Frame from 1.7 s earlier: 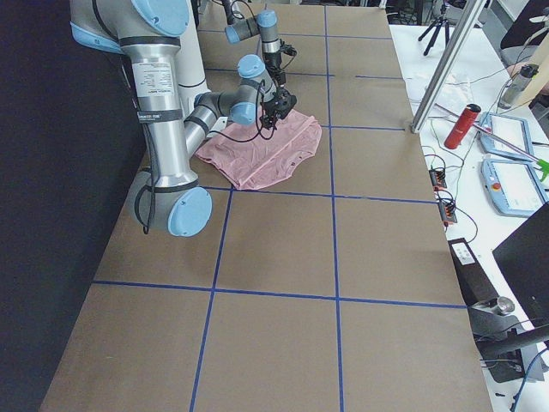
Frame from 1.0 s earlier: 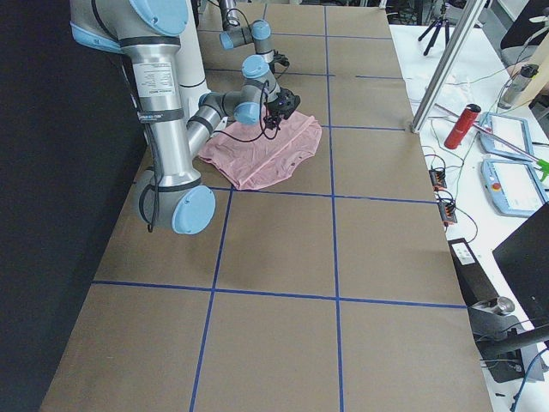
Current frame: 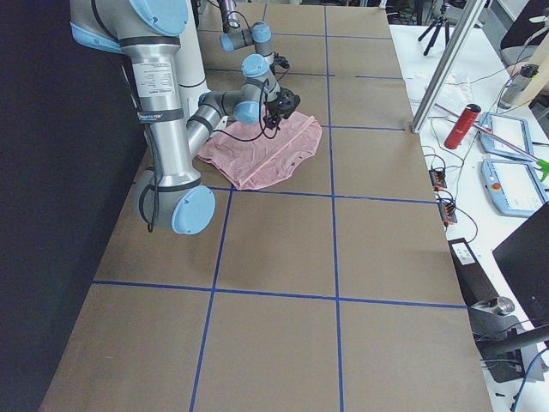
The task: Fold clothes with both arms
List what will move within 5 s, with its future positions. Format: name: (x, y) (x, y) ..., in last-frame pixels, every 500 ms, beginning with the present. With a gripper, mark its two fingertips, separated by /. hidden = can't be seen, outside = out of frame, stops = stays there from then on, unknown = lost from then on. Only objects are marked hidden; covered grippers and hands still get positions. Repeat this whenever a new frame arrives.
pink shirt: (262, 147) (270, 143) (278, 139) (289, 134) (309, 129) stops
robot's left gripper: (270, 99)/(274, 103) (274, 100)/(274, 101) (288, 93)/(288, 93) (325, 91)/(325, 91) (360, 99)/(360, 99) (355, 90)/(360, 92) (340, 77)/(344, 78) (332, 73)/(337, 72) stops
robot's right gripper: (292, 112)/(279, 129) (292, 112)/(279, 129) (292, 112)/(279, 129) (292, 111)/(279, 128) (292, 106)/(279, 123) (292, 107)/(279, 124) (284, 105)/(270, 120) (273, 111)/(259, 124) (269, 122)/(255, 134) (265, 126)/(252, 137) (266, 128)/(253, 138)

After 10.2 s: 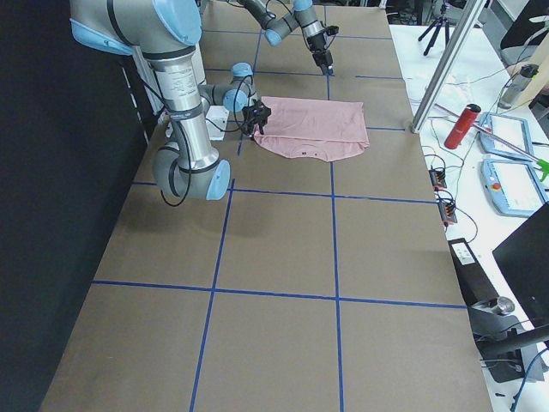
pink shirt: (312, 128) (312, 128) (312, 128) (312, 128) (312, 129) (311, 129) (311, 130) (311, 130) (310, 130) (301, 130) (291, 130)
robot's left gripper: (327, 75)/(332, 75) (326, 75)/(332, 75) (326, 75)/(331, 75) (319, 80)/(325, 79) (283, 88)/(289, 89) (262, 96)/(268, 99) (257, 100)/(263, 103) (258, 101)/(262, 104) (260, 102)/(261, 102) (259, 94)/(259, 94) (248, 79)/(248, 79)
robot's right gripper: (262, 134)/(253, 140) (259, 135)/(254, 138) (257, 135)/(257, 136) (257, 133)/(257, 133) (256, 132)/(255, 133) (256, 131)/(255, 132) (256, 131)/(255, 132) (256, 131)/(255, 131) (256, 131)/(256, 132) (253, 130)/(252, 131) (242, 114)/(241, 114)

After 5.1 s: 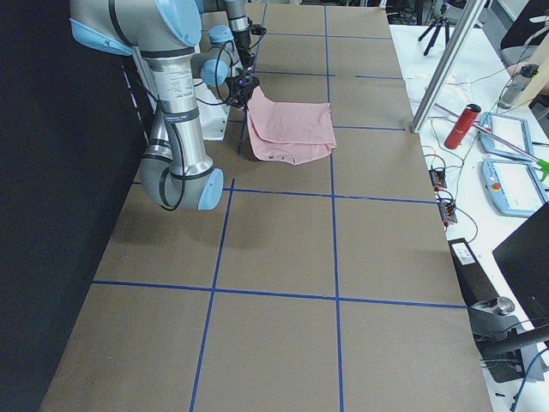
pink shirt: (289, 130) (295, 131) (302, 132) stops
robot's left gripper: (251, 77)/(252, 77) (288, 79)/(288, 79) (302, 85)/(302, 85) (311, 91)/(311, 91) (335, 95)/(339, 98) (337, 82)/(342, 88) (342, 48)/(341, 54) outside/(333, 3) outside outside outside
robot's right gripper: (248, 111)/(247, 112) (288, 110)/(288, 111) (307, 117)/(306, 118) (319, 124)/(318, 125) (350, 137)/(344, 146) (362, 150)/(355, 164) (375, 174)/(371, 195) (380, 208)/(380, 236) (365, 235)/(369, 265) (353, 246)/(357, 277) (341, 249)/(344, 279)

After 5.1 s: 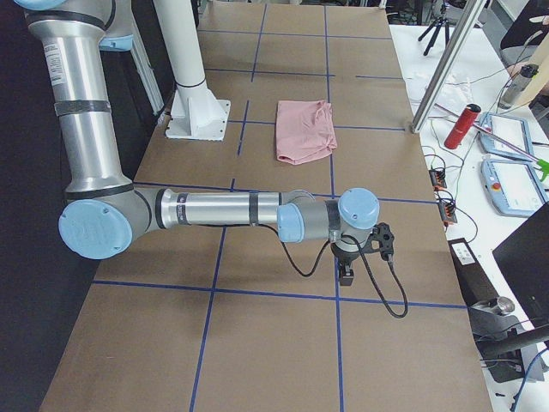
robot's right gripper: (340, 249)/(343, 278) (336, 246)/(340, 275) (335, 245)/(338, 275) (333, 248)/(336, 278) (332, 249)/(335, 278) (326, 251)/(330, 280) (320, 250)/(322, 280) stops

